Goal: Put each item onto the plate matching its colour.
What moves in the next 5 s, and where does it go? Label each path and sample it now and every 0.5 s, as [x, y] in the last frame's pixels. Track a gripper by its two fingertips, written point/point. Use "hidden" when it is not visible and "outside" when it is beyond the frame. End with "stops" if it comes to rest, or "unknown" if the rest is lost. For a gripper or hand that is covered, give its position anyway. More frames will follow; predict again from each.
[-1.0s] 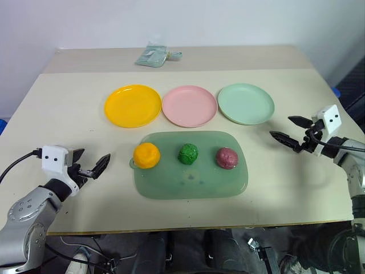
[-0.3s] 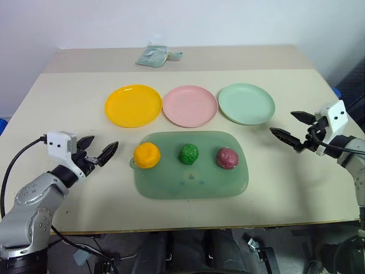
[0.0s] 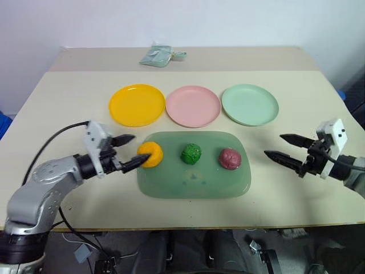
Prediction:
orange toy fruit: [150, 154] [140, 137] [121, 99] [133, 106] [132, 107] [129, 107] [126, 108] stops
purple toy onion: [230, 159] [230, 159] [232, 159] [232, 159] [232, 159] [218, 139] [204, 118] [198, 110] stops
green toy cabbage: [191, 154] [192, 154] [193, 154] [193, 154] [193, 154] [191, 154] [189, 154] [188, 154] [188, 154] [205, 109] [233, 104]
left gripper: [136, 136]/[152, 154] [136, 128]/[151, 145] [112, 95]/[132, 103] [124, 97]/[144, 102] [128, 108]/[147, 127] [132, 123]/[152, 141] [137, 138]/[158, 154] [139, 147]/[159, 163] [140, 156]/[156, 175] [143, 157]/[159, 178] [152, 154]/[169, 175]
right gripper: [279, 135]/[264, 151] [277, 136]/[261, 155] [275, 135]/[259, 154] [270, 138]/[254, 158] [246, 136]/[233, 159] [227, 122]/[214, 140] [207, 108]/[194, 121] [198, 114]/[186, 126] [194, 145]/[189, 163] [212, 106]/[205, 117] [235, 100]/[225, 106]

